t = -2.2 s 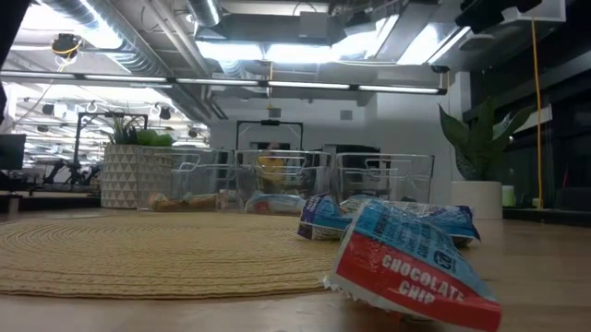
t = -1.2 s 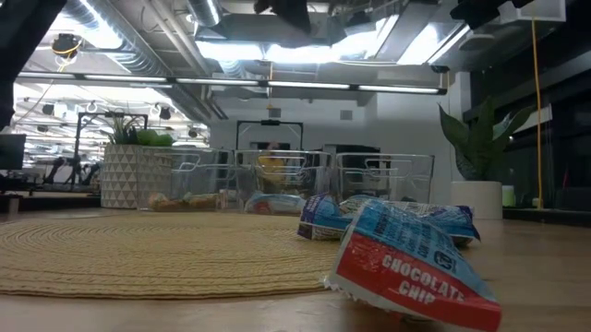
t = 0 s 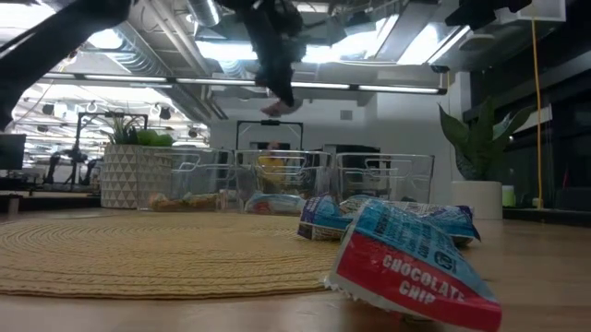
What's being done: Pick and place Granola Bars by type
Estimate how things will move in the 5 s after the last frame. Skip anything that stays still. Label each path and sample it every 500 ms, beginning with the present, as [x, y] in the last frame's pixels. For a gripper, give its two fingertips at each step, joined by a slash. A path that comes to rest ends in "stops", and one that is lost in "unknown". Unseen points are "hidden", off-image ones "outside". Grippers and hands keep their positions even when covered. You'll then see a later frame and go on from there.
red and light blue granola bar: [282, 107] [282, 141] [279, 160] [276, 174] [275, 186] [276, 195] stops
robot's left gripper: [290, 105]/[290, 105] [293, 142]/[293, 142] [292, 160]/[292, 160] [289, 181]/[289, 181] [281, 196]/[281, 196] [281, 197]/[282, 197] [282, 194]/[284, 194] [282, 188]/[285, 188] [276, 154]/[278, 151] [296, 46]/[296, 41] outside
robot's right gripper: [462, 6]/[449, 18] [461, 7]/[449, 18] [461, 7]/[449, 19] [461, 8]/[449, 19] [461, 8]/[449, 19] [461, 8]/[449, 19] [461, 8]/[449, 19] [461, 7]/[449, 19] [460, 8]/[448, 19] [454, 9]/[442, 20] [432, 16]/[422, 27]

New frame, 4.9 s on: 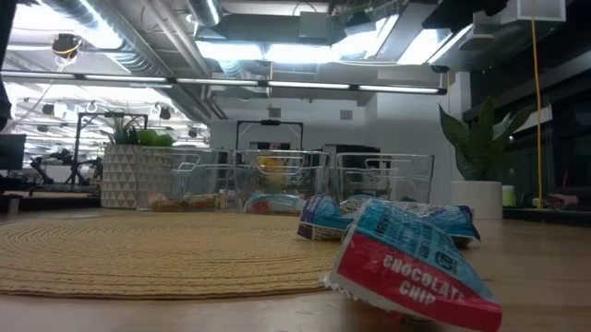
green and orange granola bar: [402, 214] [402, 214] [402, 214] [402, 214] [402, 214] [404, 214] [386, 162] [352, 70] [342, 13] hidden hidden
robot's right gripper: [436, 10]/[425, 21] [420, 33]/[405, 47] [409, 108]/[400, 145] [386, 177]/[394, 204] [395, 211]/[400, 223] [403, 215]/[403, 216] [399, 166]/[399, 167] [340, 60]/[340, 62] outside outside outside

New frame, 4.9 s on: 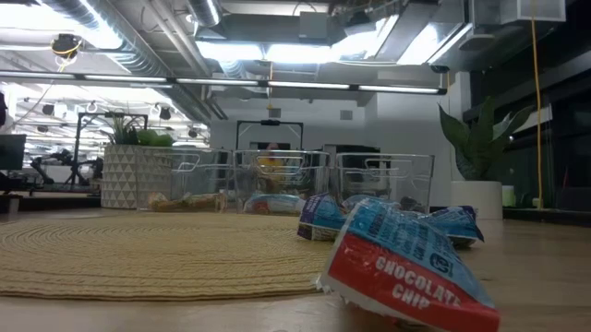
green and orange granola bar: hidden hidden hidden hidden hidden [305, 3] [237, 39] [212, 78] [203, 123] [202, 158] [195, 180]
robot's left gripper: outside outside outside outside outside outside [243, 20]/[244, 20] [218, 66]/[218, 66] [212, 115]/[212, 115] [211, 155]/[211, 155] [208, 176]/[209, 176]
robot's right gripper: outside outside outside outside outside outside/[389, 5] outside outside outside outside [446, 4]/[441, 19]

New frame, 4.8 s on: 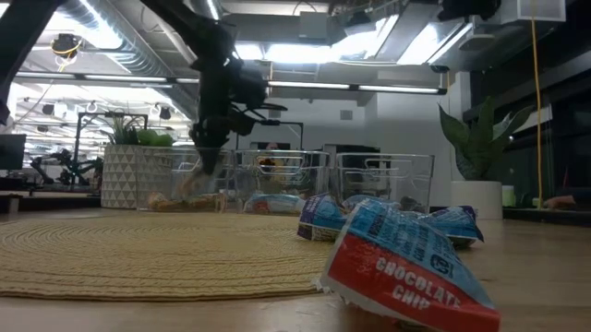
green and orange granola bar: [196, 178] [195, 183] [187, 200] stops
blue and purple granola bar: [389, 223] [389, 223] [389, 223] [389, 223] [389, 223] [389, 223] [389, 223] [384, 222] [384, 219] [390, 185] [392, 140]
robot's left gripper: [209, 173]/[209, 173] [207, 176]/[208, 176] [208, 166]/[211, 166] [219, 94]/[224, 90] [201, 7]/outside outside outside outside stops
robot's right gripper: outside/[442, 13] [444, 0]/[439, 14] [444, 1]/[439, 15] [447, 2]/[436, 14] [448, 17]/[426, 36] [473, 69]/[424, 110] [444, 156]/[407, 179] [434, 226]/[404, 225] [412, 224]/[403, 222] [421, 215]/[419, 215] [400, 94]/[400, 95]

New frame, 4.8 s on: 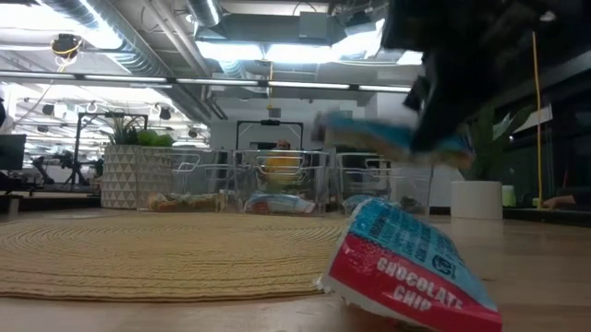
blue and purple granola bar: [392, 140] hidden hidden hidden [404, 6] [372, 90] [366, 143] [370, 172] [371, 182] [372, 200] [372, 202]
robot's right gripper: [416, 148]/[415, 149] [389, 16]/[389, 18] outside outside [405, 18]/[405, 18] [382, 91]/[382, 91] [376, 142]/[377, 142] [381, 176]/[381, 176] [384, 183]/[385, 184] [377, 173]/[383, 177] [367, 140]/[370, 145]

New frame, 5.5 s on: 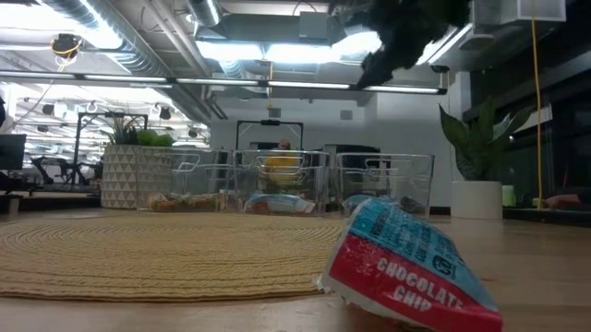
red and blue chocolate chip granola bar: [406, 268] [406, 268] [406, 268] [406, 268] [411, 269] [422, 271] [419, 269] [346, 160] [312, 69] [322, 28] [334, 5]
robot's left gripper: [205, 2]/outside [202, 5]/outside [202, 4]/outside [202, 4]/outside [202, 3]/outside [202, 4]/outside [202, 4]/outside [202, 4]/outside [203, 4]/outside [225, 13]/[226, 7] outside
robot's right gripper: [368, 75]/[358, 87] [414, 1]/[381, 24] outside [442, 69]/[353, 81] [478, 206]/[350, 189] [453, 230]/[379, 216] [415, 225]/[410, 224] [371, 136]/[370, 136] [346, 68]/[346, 68] [352, 28]/[352, 28] [364, 5]/[364, 5]

